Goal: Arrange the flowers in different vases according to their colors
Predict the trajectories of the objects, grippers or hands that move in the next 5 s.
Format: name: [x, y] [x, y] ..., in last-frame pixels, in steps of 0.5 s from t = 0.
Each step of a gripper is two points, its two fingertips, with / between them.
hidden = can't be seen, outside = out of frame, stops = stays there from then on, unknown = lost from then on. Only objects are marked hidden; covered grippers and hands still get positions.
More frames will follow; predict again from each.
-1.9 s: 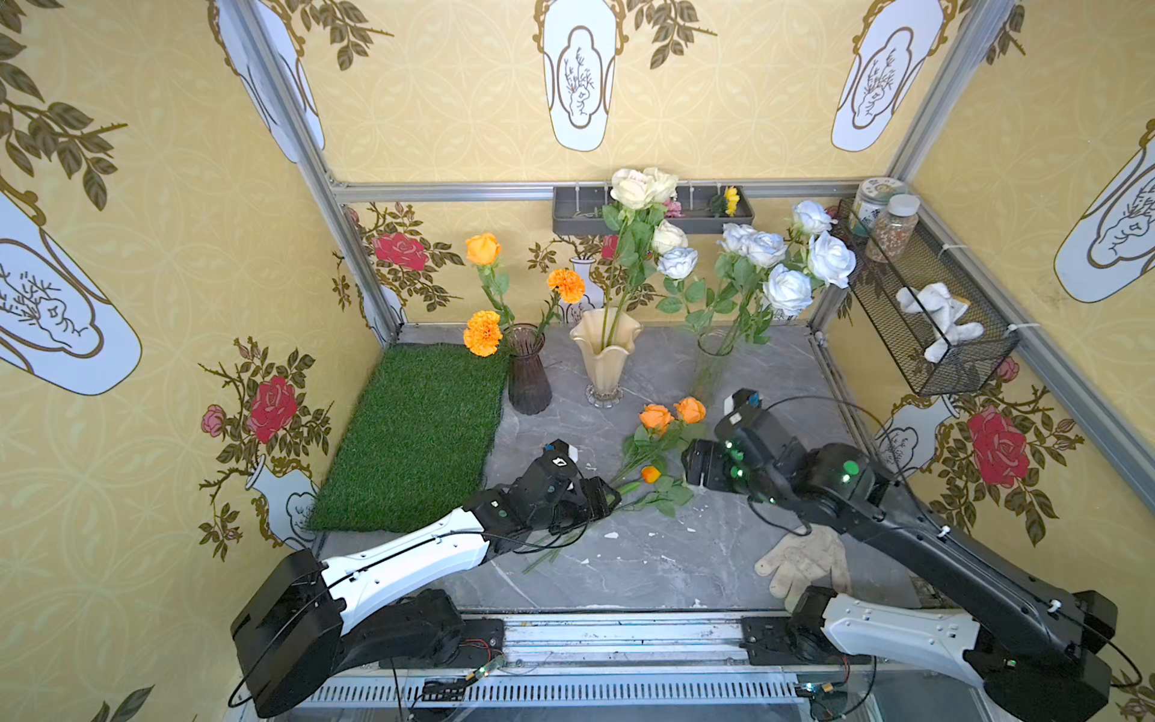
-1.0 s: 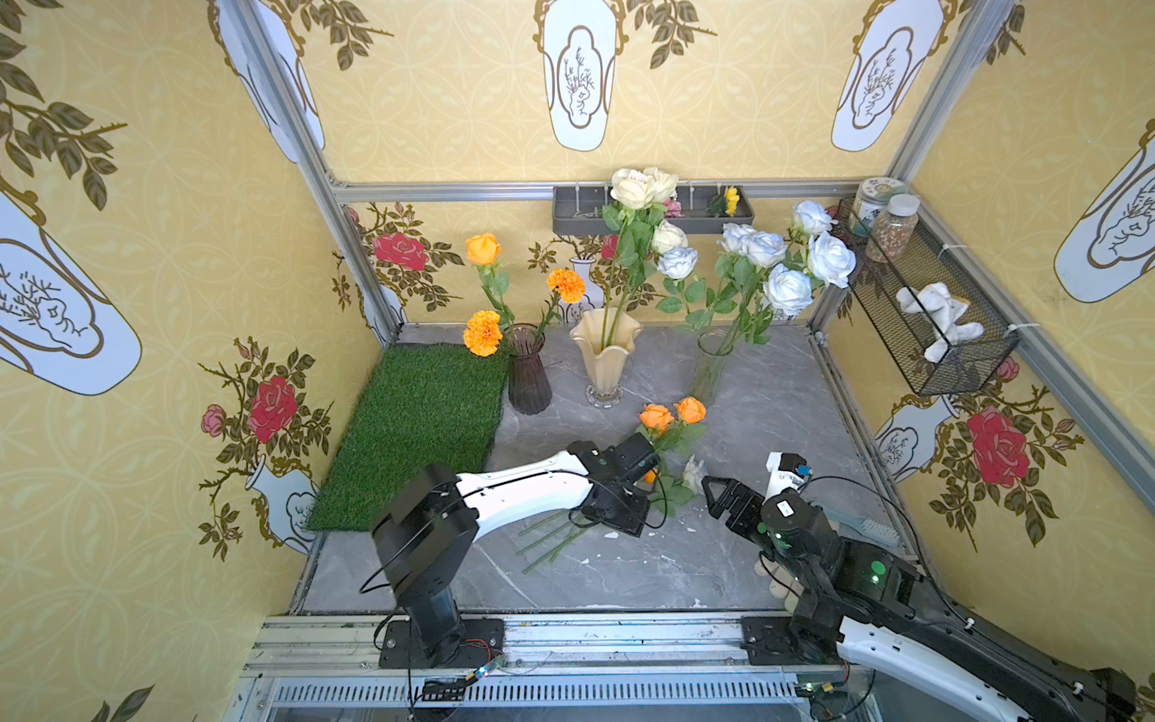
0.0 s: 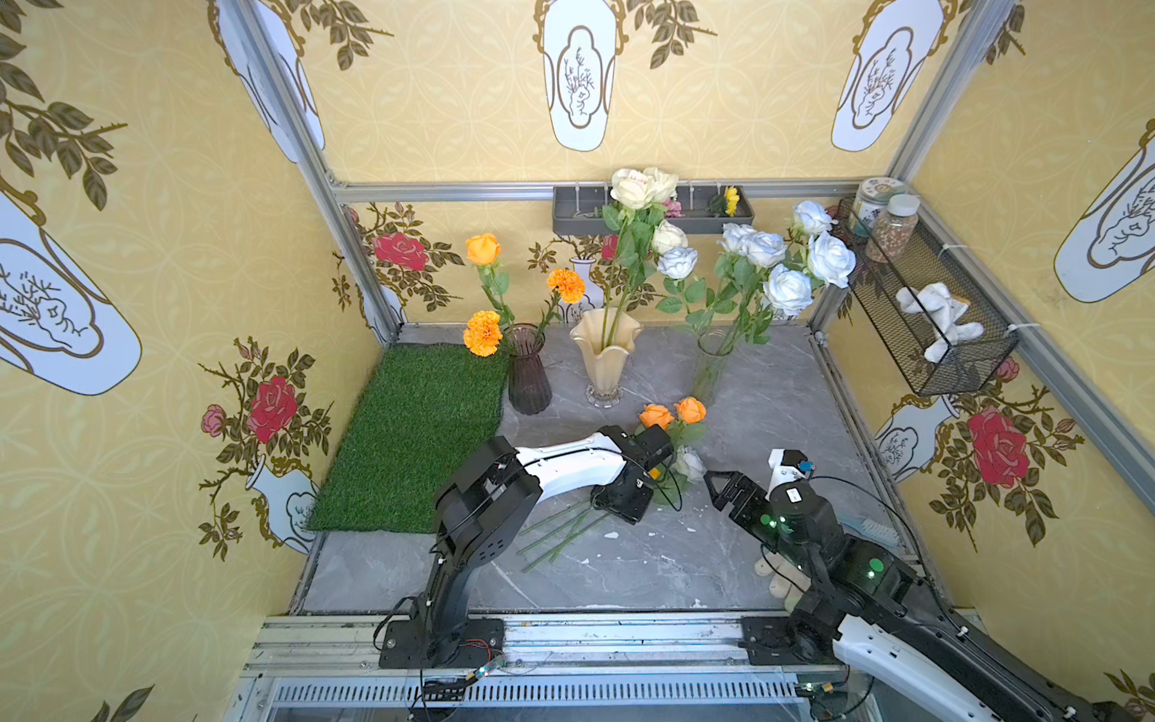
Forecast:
pale blue rose: [639, 496] [639, 499] [639, 500] [640, 503] [643, 509] [658, 482] [686, 407] [723, 292] [751, 244] [749, 238] [755, 271]
robot's left gripper: [616, 511]/[632, 520] [612, 509]/[627, 518] [613, 506]/[628, 516] [617, 511]/[630, 519] [629, 521]/[632, 523] [637, 502]/[638, 503] [664, 419]/[666, 419] [708, 303]/[710, 304] [742, 252]/[744, 253] [731, 251]/[733, 252] [730, 280]/[732, 281]
robot's right gripper: [706, 475]/[736, 498] [707, 475]/[737, 498] [708, 475]/[737, 497] [709, 475]/[738, 497] [714, 475]/[741, 498] [724, 474]/[749, 499] [747, 476]/[766, 504] [739, 472]/[760, 496] stops

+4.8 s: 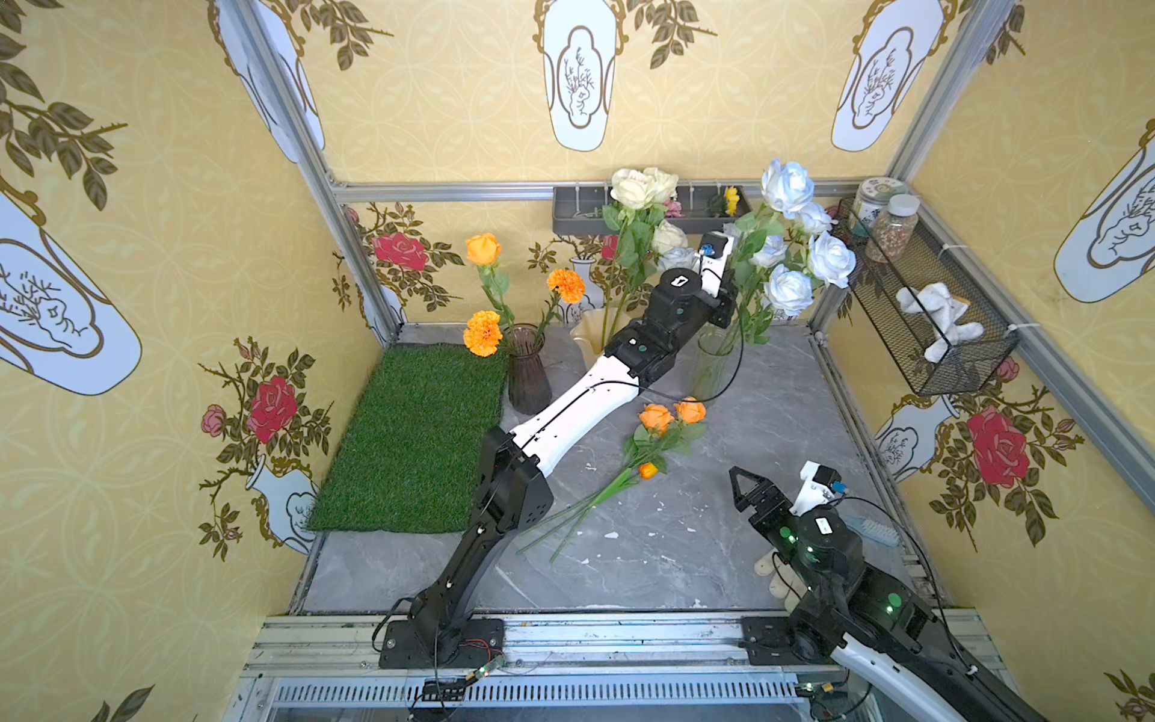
pale blue rose: [753, 260] [758, 287] [742, 314] [731, 310] stops
robot's left gripper: [730, 268]/[732, 269] [724, 287]/[741, 294] [738, 285]/[775, 302] [672, 345]/[718, 364] [584, 463]/[623, 469] [587, 481]/[619, 481] [616, 488]/[642, 488] [637, 495]/[665, 496] [622, 469]/[646, 471] [625, 475]/[640, 478] [620, 475]/[637, 479]
robot's right gripper: [732, 470]/[755, 494] [732, 471]/[755, 494] [731, 470]/[755, 494] [718, 468]/[745, 492] [708, 472]/[739, 496] stops

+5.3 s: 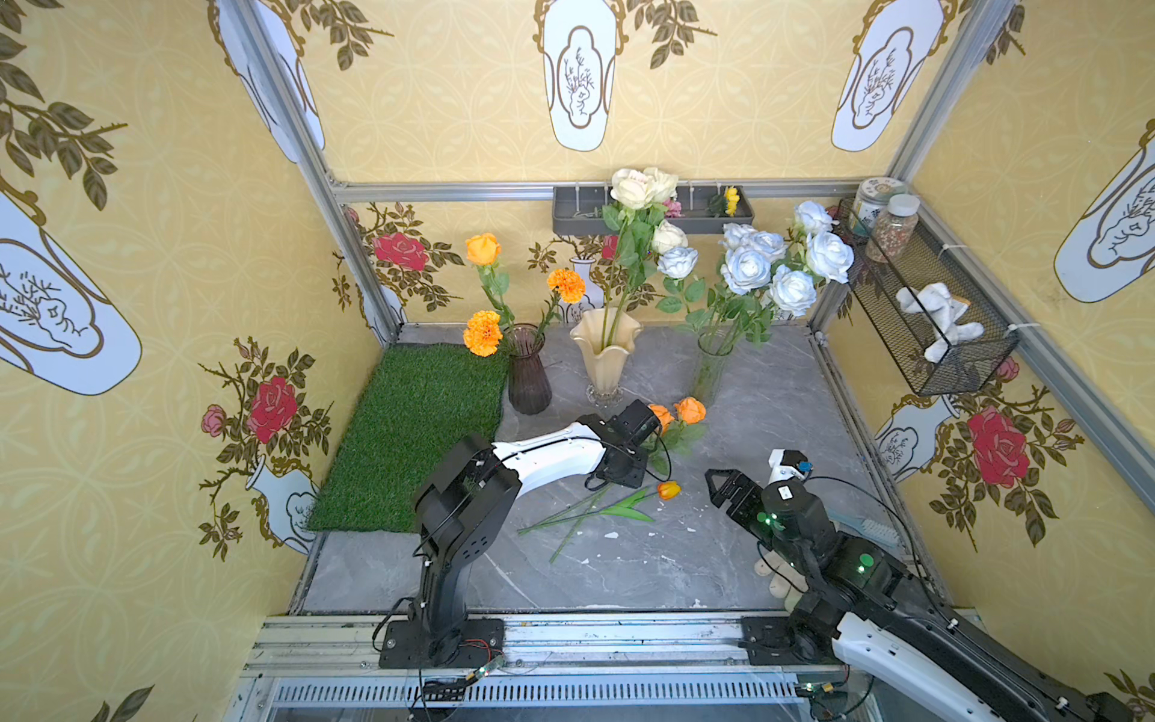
orange rose: [646, 458] [646, 458] [642, 460] [637, 462] [634, 448] [635, 401] [621, 342] [530, 222] [470, 148] [469, 175] [488, 222]
robot's left gripper: [619, 472]/[636, 476] [624, 474]/[639, 478] [629, 478]/[640, 482] [631, 480]/[637, 482] [636, 470]/[638, 471] [639, 440]/[641, 441] [615, 400]/[617, 401] [521, 293]/[524, 292] [498, 215]/[501, 214] [498, 237]/[500, 236] [499, 261]/[514, 257]

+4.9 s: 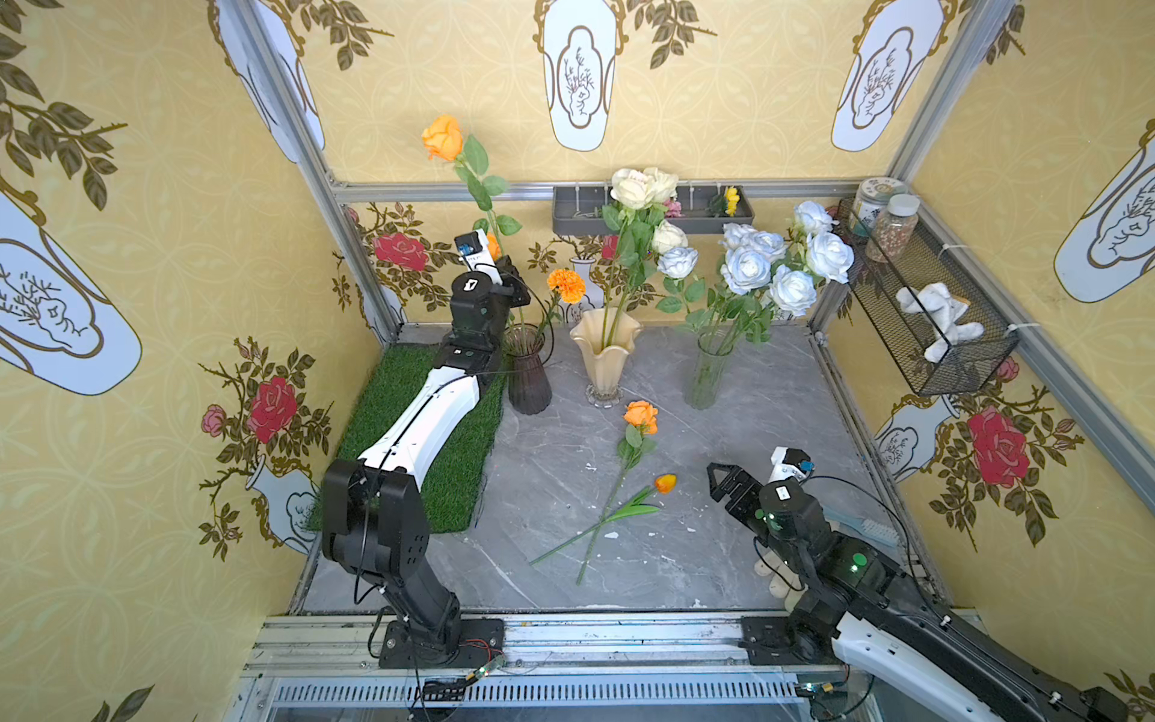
orange rose: [482, 209] [512, 274] stops
ruffled orange rose: [623, 471] [623, 471] [623, 471] [623, 471] [623, 471] [623, 471] [625, 471] [631, 450] [632, 368] [627, 250] [523, 164]
robot's left gripper: [504, 257]/[508, 257] [479, 237]/[507, 230] [485, 334]/[516, 327] [570, 445]/[601, 441] [610, 467]/[640, 467] [613, 485]/[631, 486] [628, 486]/[636, 488] [627, 463]/[629, 464] [643, 401]/[645, 402] [626, 300]/[629, 301] [516, 212]/[519, 212]

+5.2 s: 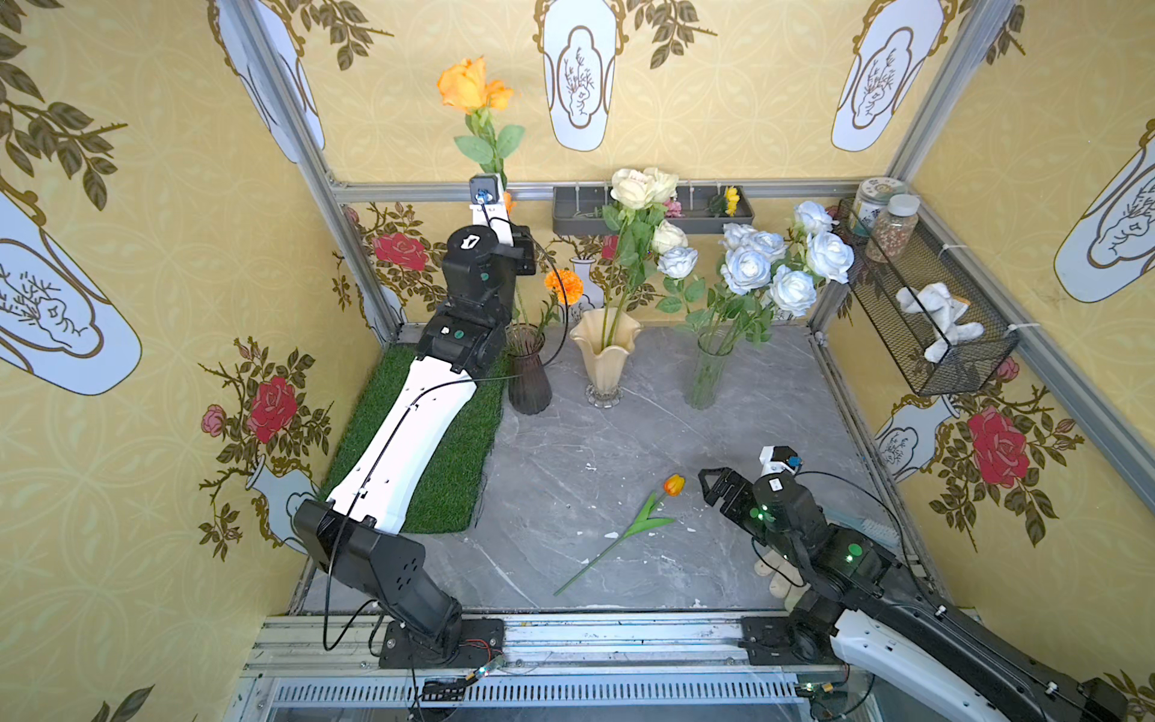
ruffled orange rose: [487, 162] [507, 209] [521, 270] [526, 297] stops
orange tulip: [633, 525] [633, 525] [633, 525] [633, 525] [633, 525] [633, 525] [634, 516] [637, 493] [640, 470] [605, 400] [546, 299]
robot's left gripper: [502, 213]/[505, 213] [509, 245]/[511, 245] [495, 252]/[523, 250] [453, 234]/[488, 224] [468, 420]/[490, 408] [524, 498]/[541, 487] [524, 492]/[542, 478] [523, 489]/[540, 476] [524, 489]/[550, 468] stops
robot's right gripper: [701, 473]/[734, 497] [700, 472]/[734, 496] [701, 471]/[735, 496] [697, 468]/[732, 493] [657, 493]/[697, 510] [637, 519]/[670, 535] [621, 527]/[644, 539] [645, 528]/[646, 529] [646, 488]/[649, 489] [594, 418]/[597, 417] [548, 297]/[550, 296]

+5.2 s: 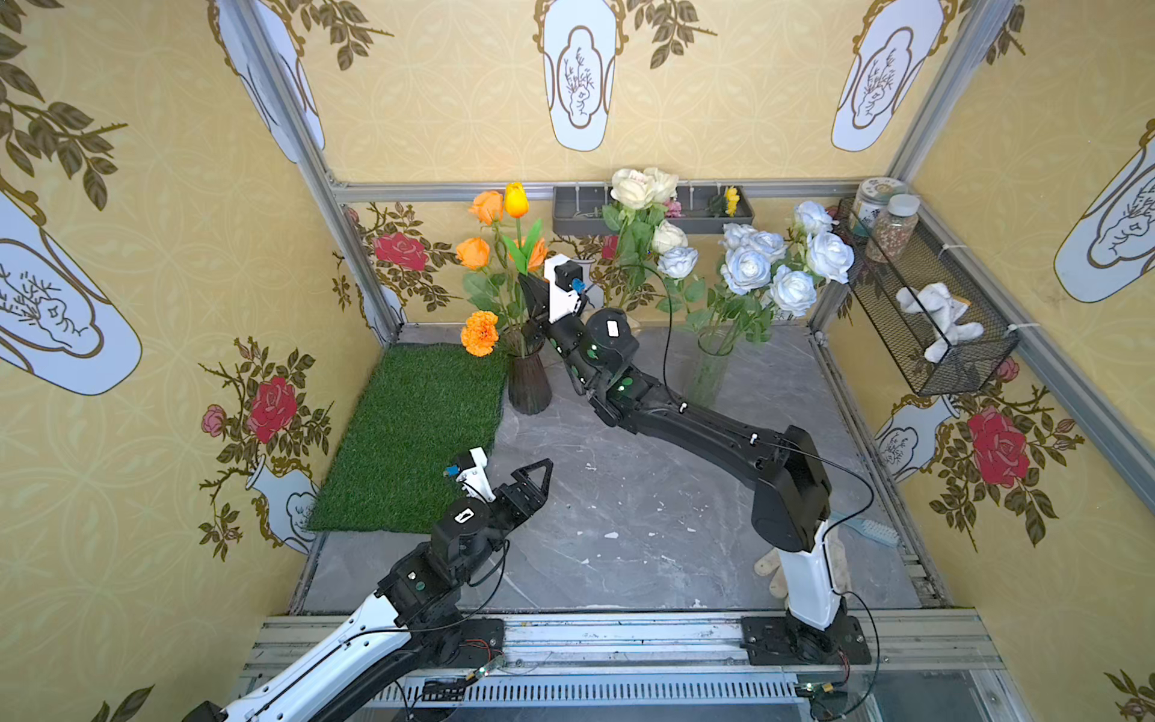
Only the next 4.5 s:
orange tulip: [522, 258] [514, 277] [511, 303] [512, 332] stops
robot's left gripper: [527, 482]/[551, 463] [524, 480]/[547, 461] [523, 479]/[546, 460] [521, 480]/[543, 462] [528, 482]/[552, 462] [495, 472]/[522, 445] [381, 454]/[417, 415] [400, 431]/[442, 405] [411, 431]/[457, 410] [415, 446]/[461, 431]
robot's right gripper: [520, 272]/[523, 271] [507, 272]/[509, 271] [504, 312]/[525, 301] [514, 310]/[542, 295] [677, 391]/[718, 387] [785, 434]/[837, 458] [785, 437]/[832, 460] [753, 426]/[803, 436] [751, 450]/[799, 456] [742, 449]/[790, 451]

